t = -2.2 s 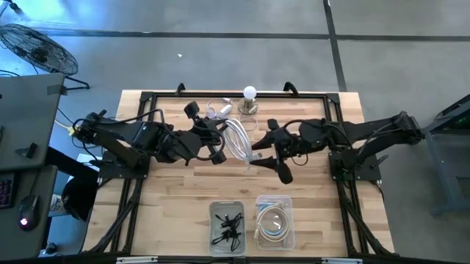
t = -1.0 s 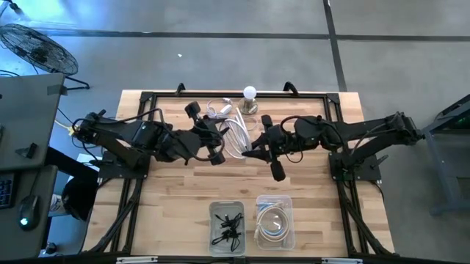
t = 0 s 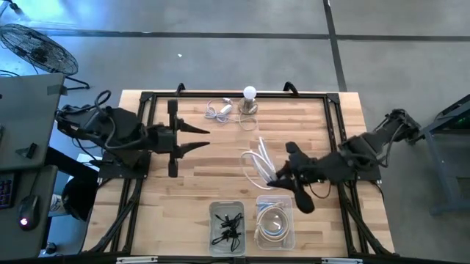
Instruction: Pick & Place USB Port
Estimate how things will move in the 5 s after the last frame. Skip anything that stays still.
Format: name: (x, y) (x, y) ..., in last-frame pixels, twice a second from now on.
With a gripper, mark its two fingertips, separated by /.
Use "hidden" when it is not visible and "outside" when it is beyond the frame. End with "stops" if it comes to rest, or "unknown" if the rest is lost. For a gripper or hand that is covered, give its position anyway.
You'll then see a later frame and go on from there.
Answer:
coiled white USB cable: (259, 166) (270, 183) (280, 195) (281, 207) (278, 216) (278, 224) stops
robot's left gripper: (211, 132)/(211, 141) (203, 127)/(203, 136) (202, 129)/(203, 138) (206, 139)/(207, 147) (208, 147)/(208, 155) (208, 148)/(208, 155) (207, 147)/(207, 155) (190, 125)/(191, 132) (156, 92)/(160, 100) (159, 95)/(161, 97) (153, 94)/(153, 94)
robot's right gripper: (267, 183)/(266, 181) (272, 204)/(272, 202) (281, 207)/(282, 206) (281, 224)/(282, 222) (278, 232)/(279, 231) (272, 238)/(275, 225) (270, 228)/(270, 211) (302, 134)/(303, 117) (333, 104)/(337, 87) (347, 102)/(351, 92) (379, 95)/(379, 95)

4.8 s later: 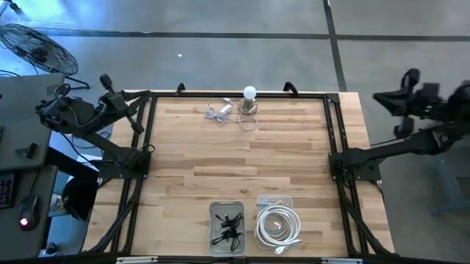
robot's left gripper: (154, 93)/(154, 93) (159, 103)/(159, 103) (161, 111)/(161, 111) (164, 115)/(164, 115) (166, 118)/(166, 118) (167, 122)/(167, 122) (168, 125)/(168, 125) (168, 129)/(168, 129) (165, 140)/(165, 140) (172, 152)/(172, 152) (177, 161)/(177, 161)
robot's right gripper: (366, 97)/(366, 96) (376, 101)/(376, 101) (367, 105)/(367, 105) (358, 117)/(358, 117) (335, 130)/(335, 130) (313, 140)/(313, 140) (301, 148)/(301, 148) (297, 145)/(297, 145) stops

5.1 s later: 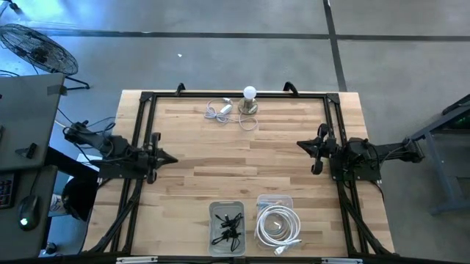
robot's left gripper: (178, 162)/(178, 162) (183, 162)/(183, 162) (184, 159)/(184, 159) (184, 152)/(184, 152) (184, 162)/(184, 162) (185, 155)/(185, 155) (186, 155)/(186, 155) (186, 160)/(186, 160) stops

